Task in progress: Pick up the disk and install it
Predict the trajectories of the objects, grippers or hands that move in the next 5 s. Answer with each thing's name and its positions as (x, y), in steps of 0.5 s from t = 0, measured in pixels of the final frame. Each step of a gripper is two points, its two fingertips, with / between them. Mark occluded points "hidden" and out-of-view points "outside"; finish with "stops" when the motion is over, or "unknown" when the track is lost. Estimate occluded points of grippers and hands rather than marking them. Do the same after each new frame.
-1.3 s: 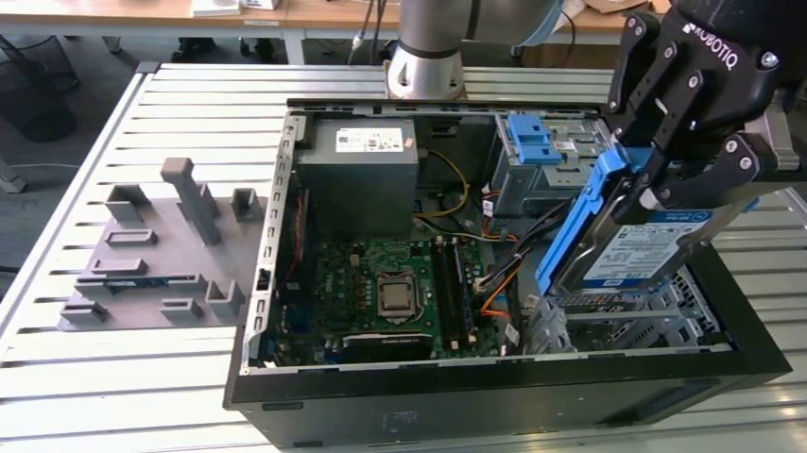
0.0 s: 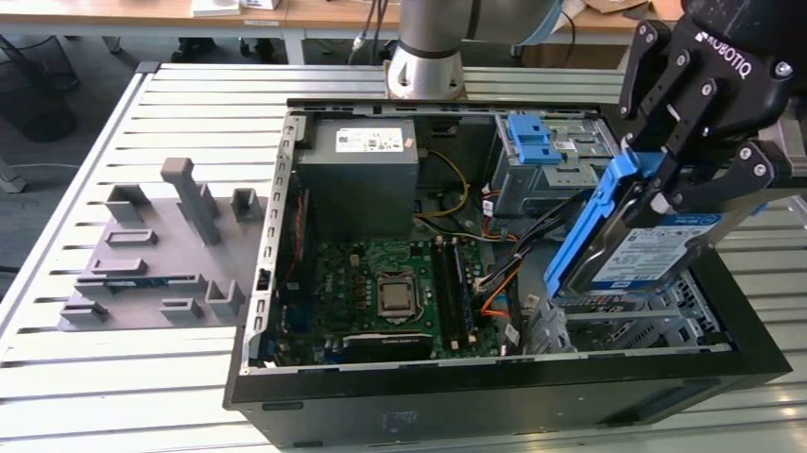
hard disk in blue caddy: (656, 229) (659, 231) (663, 233) (666, 235) (665, 238) (664, 242) (663, 245) (662, 247) (661, 250) stops
gripper: (621, 189)/(637, 218) (628, 190)/(643, 220) (632, 192)/(648, 221) (635, 194)/(651, 224) (635, 199)/(650, 228) (634, 202)/(650, 231) (634, 204)/(650, 234) (634, 207)/(649, 236) (633, 210)/(649, 239) (632, 213)/(648, 243) (631, 217)/(646, 246)

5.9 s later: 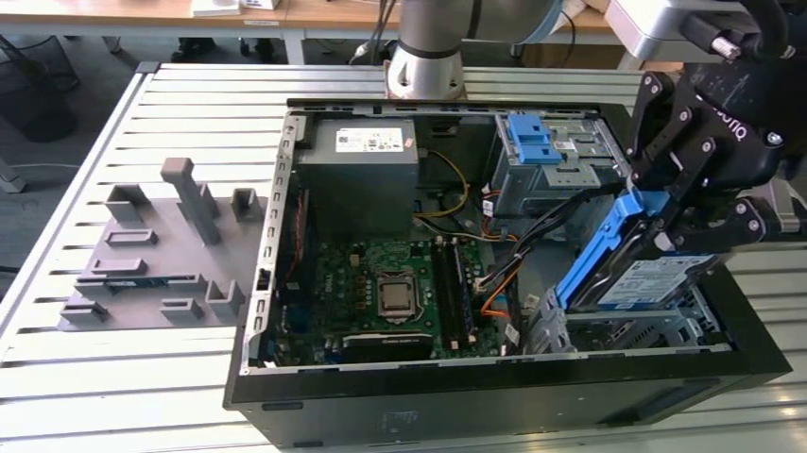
hard disk in blue caddy: (656, 259) (655, 262) (653, 264) (652, 267) (650, 268) (648, 270) (647, 272) (646, 276) (644, 277) stops
gripper: (629, 221)/(644, 251) (628, 224)/(643, 253) (626, 227)/(641, 256) (625, 230)/(639, 259) (623, 232)/(637, 261) (622, 234)/(636, 264) (621, 237)/(634, 266) (619, 239)/(633, 268) (617, 242)/(631, 271) stops

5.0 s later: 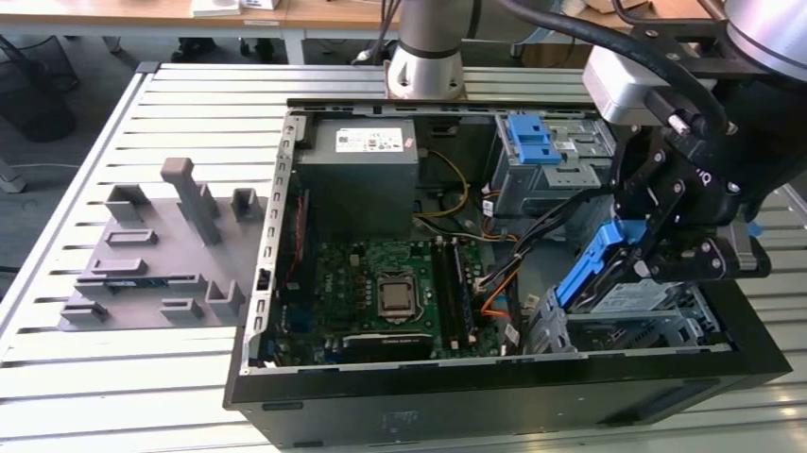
hard disk in blue caddy: (641, 282) (640, 283) (639, 284) (638, 286) (636, 288) (635, 289) (634, 291) (628, 297) (618, 306) (609, 315) (600, 324)
gripper: (614, 247)/(627, 276) (613, 249)/(626, 277) (613, 249)/(626, 278) (611, 251)/(624, 280) (609, 254)/(622, 283) (607, 256)/(620, 285) (606, 258)/(618, 286) (606, 259)/(618, 287) (606, 259)/(618, 287) (604, 255)/(619, 292) (602, 259)/(617, 294)

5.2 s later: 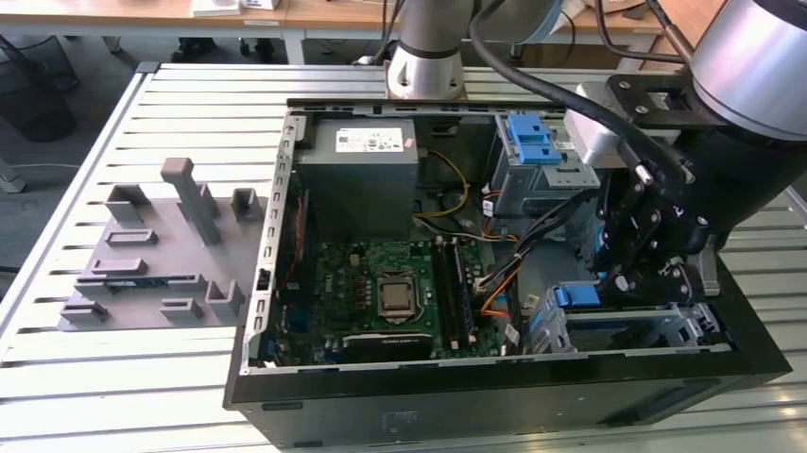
gripper: (601, 265)/(613, 293) (601, 279)/(605, 288) (603, 283)/(603, 284) (603, 284)/(603, 284) (606, 283)/(606, 284) (609, 283)/(609, 284) (614, 283)/(614, 284) (620, 283)/(620, 283) (626, 282)/(627, 283) (633, 282)/(634, 283) (638, 281)/(638, 282)

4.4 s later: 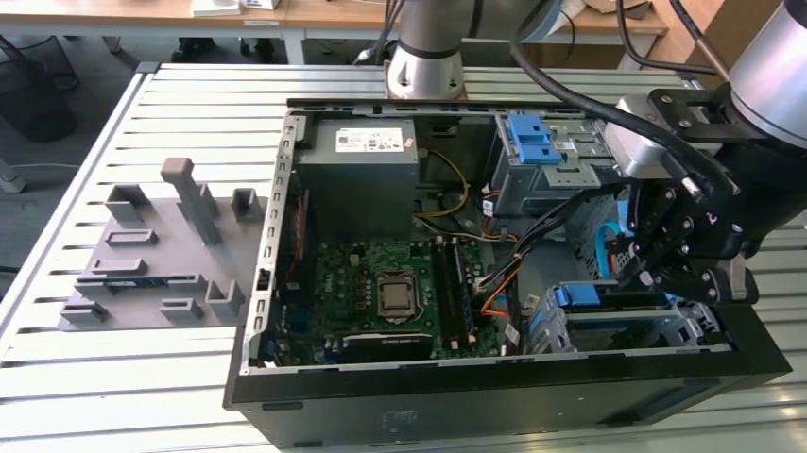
gripper: (632, 282)/(632, 283) (637, 282)/(637, 282) (639, 279)/(639, 280) (641, 276)/(641, 277) (643, 273)/(643, 274) (642, 269)/(643, 269) (642, 267)/(643, 268) (643, 267)/(643, 268) (645, 267)/(645, 268) (646, 263)/(646, 264) (644, 259)/(644, 259)

